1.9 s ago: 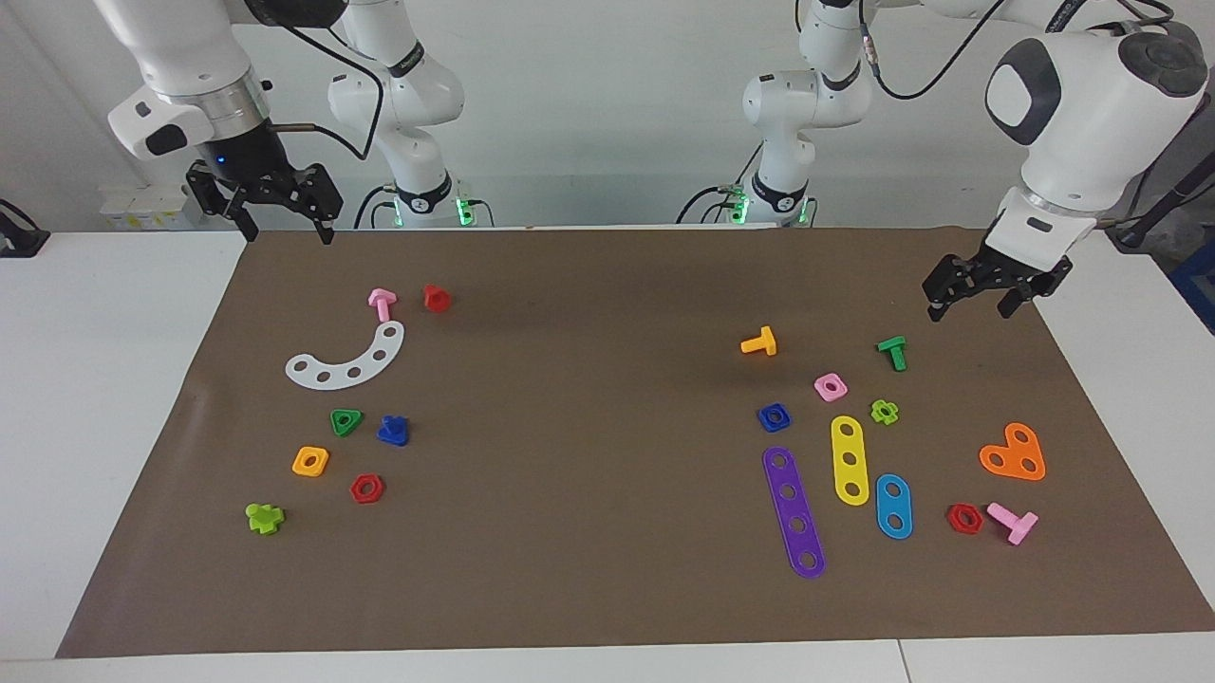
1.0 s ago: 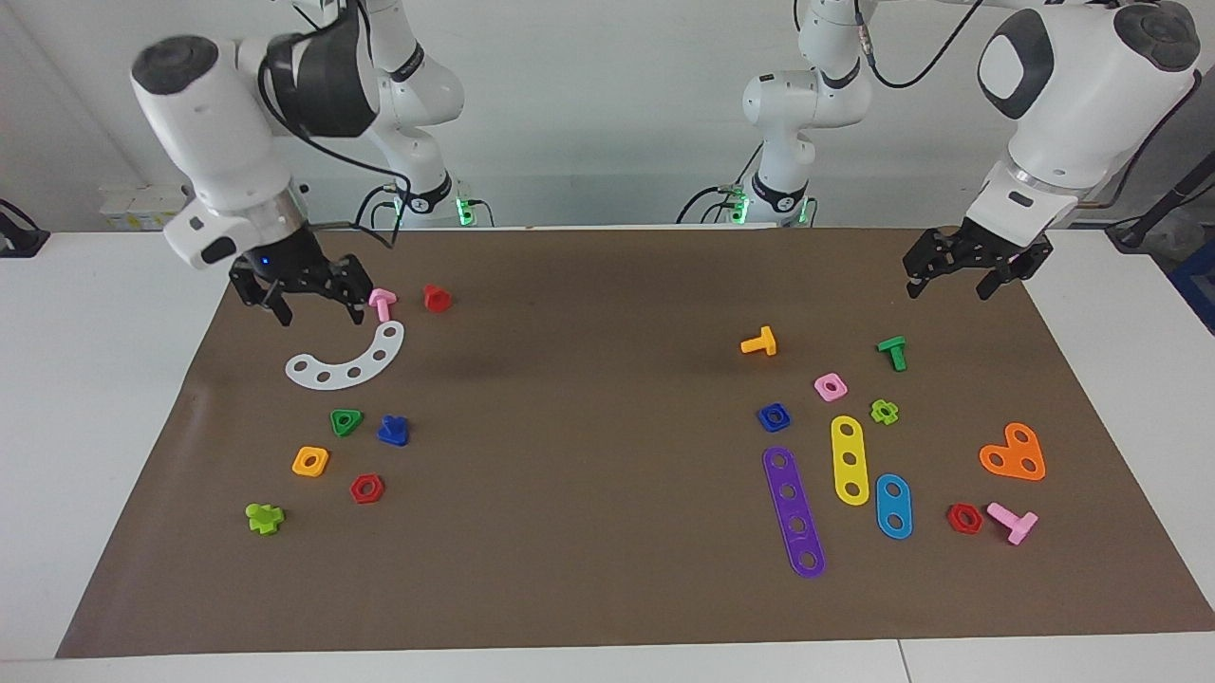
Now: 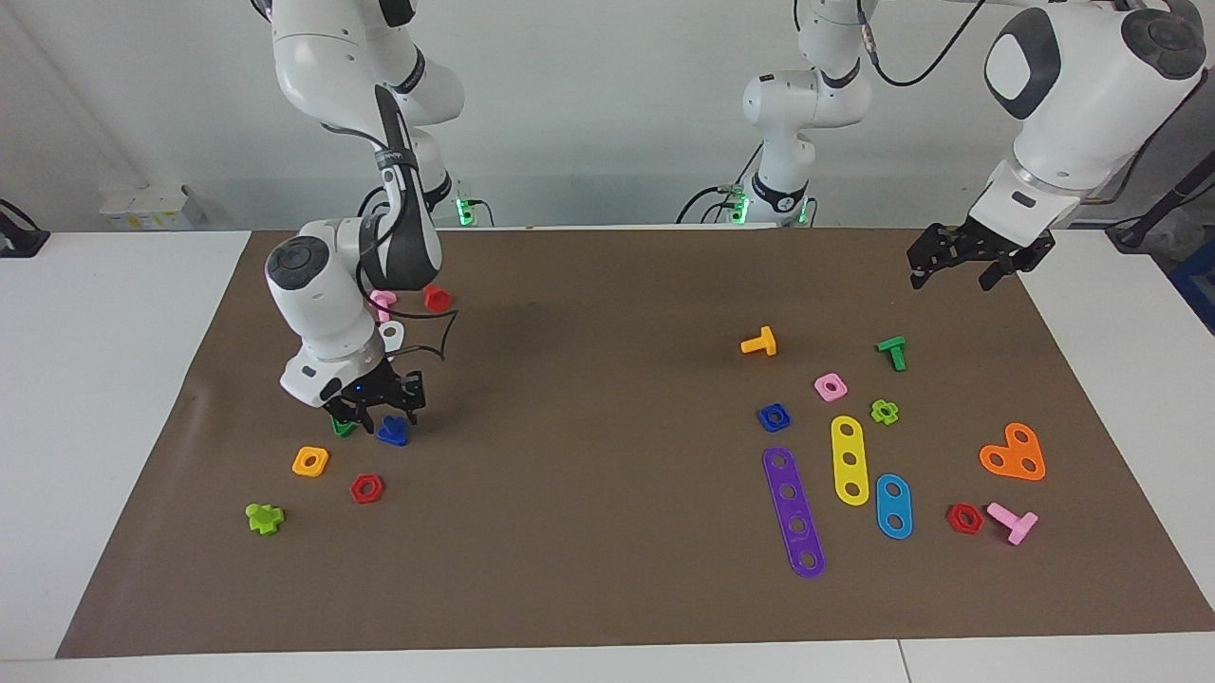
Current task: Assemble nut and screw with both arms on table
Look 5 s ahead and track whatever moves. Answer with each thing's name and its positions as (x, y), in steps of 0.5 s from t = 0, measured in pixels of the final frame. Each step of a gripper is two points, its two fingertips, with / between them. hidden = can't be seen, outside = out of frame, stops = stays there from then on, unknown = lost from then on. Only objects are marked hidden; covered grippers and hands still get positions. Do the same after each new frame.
blue screw with triangular head: (393, 431) (393, 431) (393, 431) (393, 431) (387, 433) (477, 416) (594, 421) (609, 427) (615, 431) stops
robot's left gripper: (922, 282)/(986, 282) (929, 282)/(993, 281) (924, 281)/(988, 282) (918, 280)/(982, 281) (910, 282)/(974, 283) (859, 310)/(920, 311) (827, 361)/(881, 361) (789, 398)/(837, 391) (780, 433)/(820, 424) (760, 427)/(796, 417) (762, 423)/(791, 415)
robot's right gripper: (370, 429)/(411, 421) (375, 433)/(404, 426) (379, 433)/(403, 427) (386, 431)/(397, 428) (381, 432)/(393, 430) (505, 407)/(518, 406) (598, 418)/(610, 419) (605, 426)/(616, 426) (612, 428)/(622, 428) (558, 420)/(608, 424) (390, 369)/(455, 379)

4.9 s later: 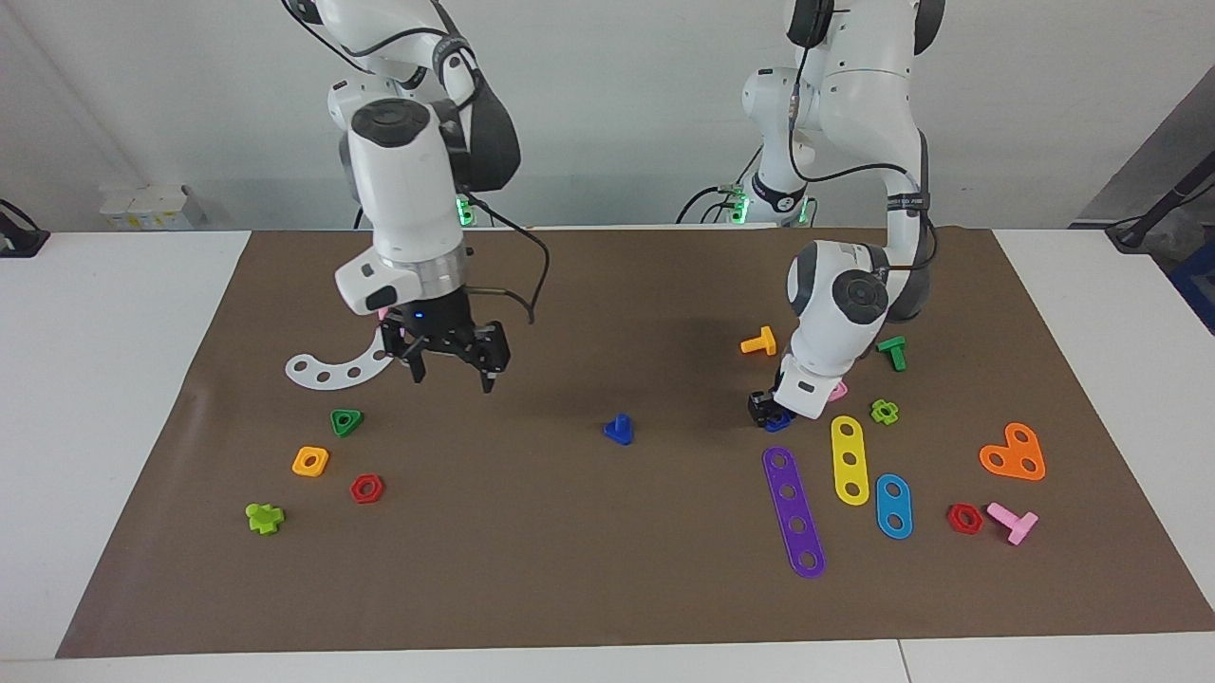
blue square nut: (773, 417) (774, 420) (760, 429) (698, 422) (650, 412) (632, 409) (622, 411) (621, 419) stops
robot's left gripper: (762, 423)/(792, 415) (767, 423)/(789, 416) (763, 434)/(787, 429) (680, 422)/(707, 421) (623, 407)/(650, 408) (612, 408)/(638, 408) (611, 411)/(637, 411) (609, 414)/(636, 414) stops
robot's right gripper: (424, 379)/(488, 388) (287, 281)/(355, 291) (257, 245)/(328, 249) stops

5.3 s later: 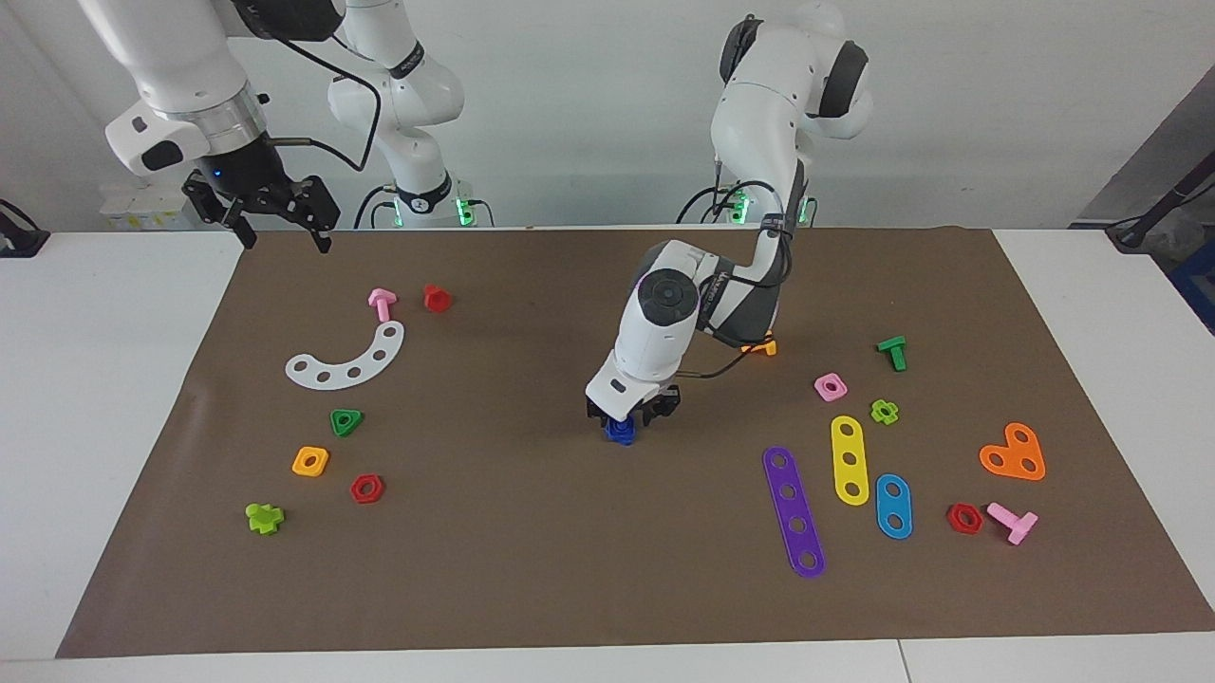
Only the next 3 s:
robot's left gripper: (605, 423)/(643, 422) (637, 429)/(690, 423) (785, 431)/(841, 427) (888, 384)/(948, 387) (906, 316)/(970, 321) (918, 273)/(985, 276) (914, 274)/(982, 274)

